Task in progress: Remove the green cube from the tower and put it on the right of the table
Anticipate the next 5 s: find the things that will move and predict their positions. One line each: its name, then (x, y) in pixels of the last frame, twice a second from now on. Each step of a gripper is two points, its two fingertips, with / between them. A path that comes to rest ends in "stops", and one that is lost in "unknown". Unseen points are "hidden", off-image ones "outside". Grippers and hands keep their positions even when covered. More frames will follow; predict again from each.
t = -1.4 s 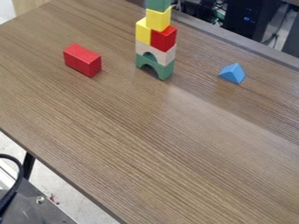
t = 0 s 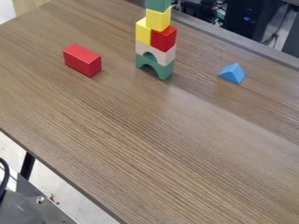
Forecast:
green cube: (158, 3) (158, 3) (158, 3) (158, 3) (158, 3) (158, 3) hidden (245, 16) (241, 56) (235, 96) (222, 101)
black robot gripper: outside outside outside outside outside (146, 0)/(165, 4) outside (227, 25)/(259, 34) (226, 61)/(255, 69) (222, 98)/(247, 106) (208, 102)/(234, 111)

